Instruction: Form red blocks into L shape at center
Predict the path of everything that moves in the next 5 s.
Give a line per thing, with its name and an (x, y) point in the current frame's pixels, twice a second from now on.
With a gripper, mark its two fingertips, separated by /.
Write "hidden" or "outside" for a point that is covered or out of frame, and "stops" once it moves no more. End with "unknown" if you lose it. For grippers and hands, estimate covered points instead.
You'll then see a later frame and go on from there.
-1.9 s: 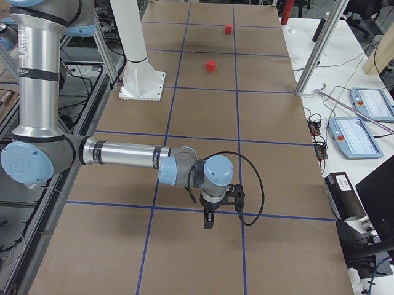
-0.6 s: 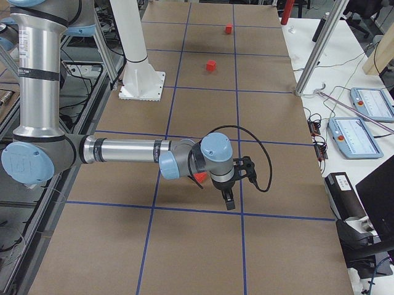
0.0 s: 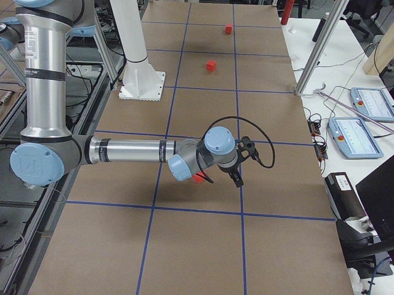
red block: (199, 176) (199, 176) (198, 176) (198, 176) (197, 176) (197, 176) (197, 176) (198, 176) (202, 168) (214, 140) (217, 109)
robot's right gripper: (227, 164)/(237, 183) (212, 159)/(224, 174) (199, 163)/(210, 177) (195, 165)/(206, 179) (193, 165)/(204, 178) (194, 168)/(202, 178) (194, 168)/(202, 179) (196, 170)/(204, 180) (199, 168)/(205, 175) (215, 140)/(219, 148) (219, 103)/(221, 111)

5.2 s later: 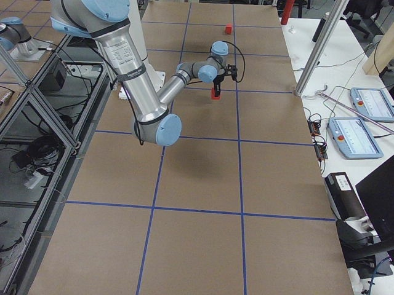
red block: (215, 94) (211, 88) (209, 86) stops
robot's left gripper: outside outside outside outside outside outside outside (242, 10)/(235, 15) (235, 37)/(229, 41) (226, 54)/(220, 59) (220, 59)/(215, 66)
robot's right gripper: (216, 91)/(217, 98) (211, 82)/(211, 88) (209, 83)/(208, 88) (208, 83)/(208, 88) (208, 83)/(208, 88) (209, 79)/(209, 88) (220, 73)/(220, 83) (239, 92)/(242, 104) (246, 129)/(253, 143) (242, 157)/(249, 173) (241, 159)/(248, 177)

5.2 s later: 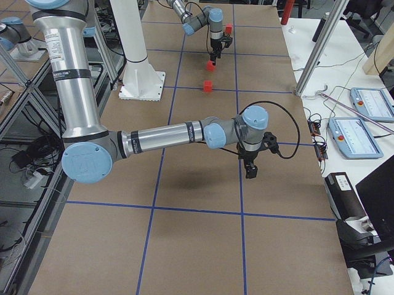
red block: (211, 66) (211, 66) (211, 66) (214, 69) (217, 72) (219, 79) (219, 84) (216, 87) stops
robot's left gripper: (218, 61)/(213, 67) (215, 63)/(211, 69) (214, 64)/(211, 68) (214, 65)/(211, 69) (219, 70)/(217, 74) (226, 78)/(224, 83) (221, 82)/(220, 88) (218, 84)/(218, 89) stops

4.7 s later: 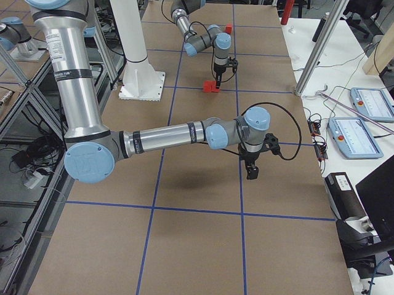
robot's left gripper: (218, 84)/(217, 90) (217, 84)/(217, 90) (217, 84)/(217, 90) (217, 84)/(217, 90) (217, 84)/(216, 90) (217, 84)/(216, 90) (220, 77)/(219, 86) (225, 58)/(221, 65) (230, 38)/(224, 44) (231, 22)/(225, 27) (228, 19)/(224, 24)
robot's right gripper: (242, 161)/(249, 178) (242, 161)/(249, 178) (242, 161)/(249, 178) (242, 161)/(249, 178) (242, 161)/(249, 178) (242, 161)/(249, 178) (242, 161)/(249, 178) (238, 177)/(243, 196) (219, 199)/(219, 221) stops

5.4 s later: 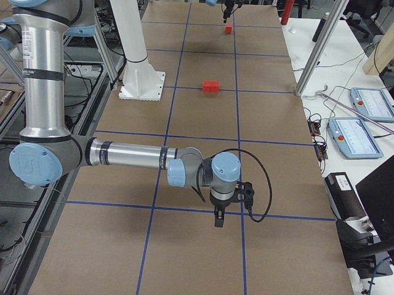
red block: (228, 29) (228, 29) (228, 29) (228, 29) (229, 29) (229, 29) (231, 34) (234, 45) (237, 55) (236, 61) (232, 64)
robot's left gripper: (227, 21)/(224, 26) (227, 23)/(225, 28) (228, 23)/(226, 29) (227, 26)/(225, 31) (227, 27)/(225, 32) (227, 28)/(226, 32) (232, 29)/(231, 32) (244, 34)/(241, 36) (241, 54)/(235, 56) (236, 66)/(230, 68) (230, 67)/(223, 68)

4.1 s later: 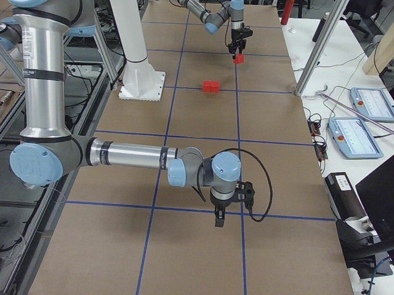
red block: (238, 58) (235, 62) (231, 65) (229, 67) (229, 68) (226, 70) (221, 74) (215, 77) stops
robot's left gripper: (239, 59)/(234, 61) (235, 67)/(228, 69) (230, 67)/(223, 68) (234, 66)/(226, 66) (234, 67)/(226, 67) (228, 72)/(220, 73) (222, 75)/(214, 75) (220, 77)/(212, 76) stops

